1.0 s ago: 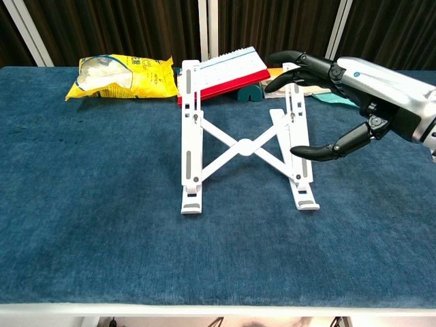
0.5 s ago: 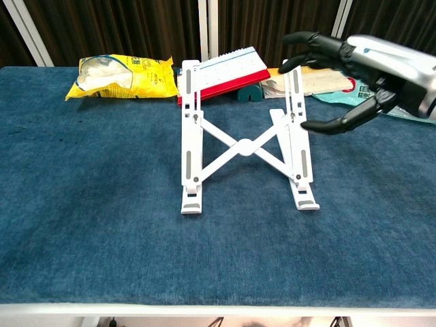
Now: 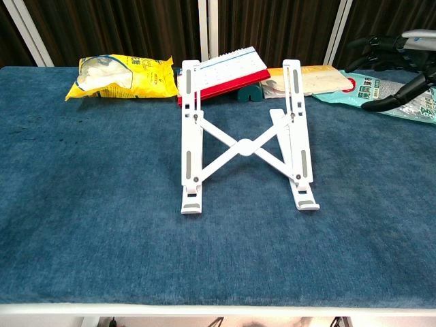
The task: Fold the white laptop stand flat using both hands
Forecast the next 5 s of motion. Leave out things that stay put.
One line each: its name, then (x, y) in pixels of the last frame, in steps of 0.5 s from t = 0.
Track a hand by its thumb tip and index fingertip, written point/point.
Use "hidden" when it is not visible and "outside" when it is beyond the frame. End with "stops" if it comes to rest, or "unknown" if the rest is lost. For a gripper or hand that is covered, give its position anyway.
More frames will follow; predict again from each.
white folding laptop stand: (245, 140) (245, 140) (231, 124) (244, 142) (243, 143) (243, 143) (244, 145) (243, 144) (240, 151) (239, 151) (229, 148)
left robot hand: outside outside outside outside (3, 118)/(29, 9) (71, 119)/(112, 11) (150, 137)/(190, 43) (168, 176)/(203, 101) (158, 206)/(202, 142) (89, 147)/(129, 68) (21, 135)/(54, 53)
right robot hand: (362, 106)/(346, 69) (308, 122)/(302, 83) (286, 104)/(262, 65) (313, 127)/(270, 122) (316, 111)/(284, 103) (334, 115)/(301, 100) (346, 126)/(312, 106) (349, 119)/(315, 97) (340, 114)/(311, 95) (281, 106)/(276, 50) (264, 52)/(287, 7)

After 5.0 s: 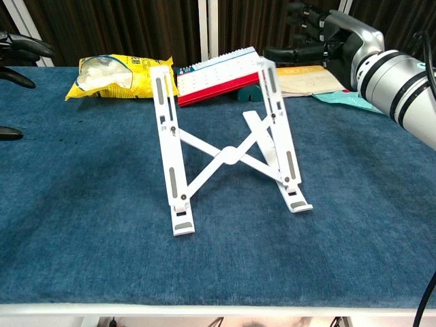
white folding laptop stand: (229, 148) (228, 166) (228, 166) (228, 166) (225, 165) (216, 164) (210, 166) (206, 167) (206, 167) (204, 166) (198, 163)
left robot hand: (21, 135)/(54, 53) (74, 142)/(113, 77) (131, 142)/(166, 86) (146, 146)/(177, 93) (155, 148)/(182, 99) (163, 150)/(189, 105) (168, 156)/(194, 108) (137, 147)/(161, 85) (65, 115)/(80, 40) (51, 120)/(62, 47) (39, 124)/(48, 51)
right robot hand: (264, 52)/(287, 7) (306, 103)/(285, 50) (317, 151)/(299, 119) (309, 166)/(292, 138) (290, 167)/(271, 141) (270, 173)/(248, 148) (249, 178)/(226, 151) (246, 184)/(208, 152) (259, 191)/(178, 156) (244, 186)/(164, 162) (220, 181)/(163, 165)

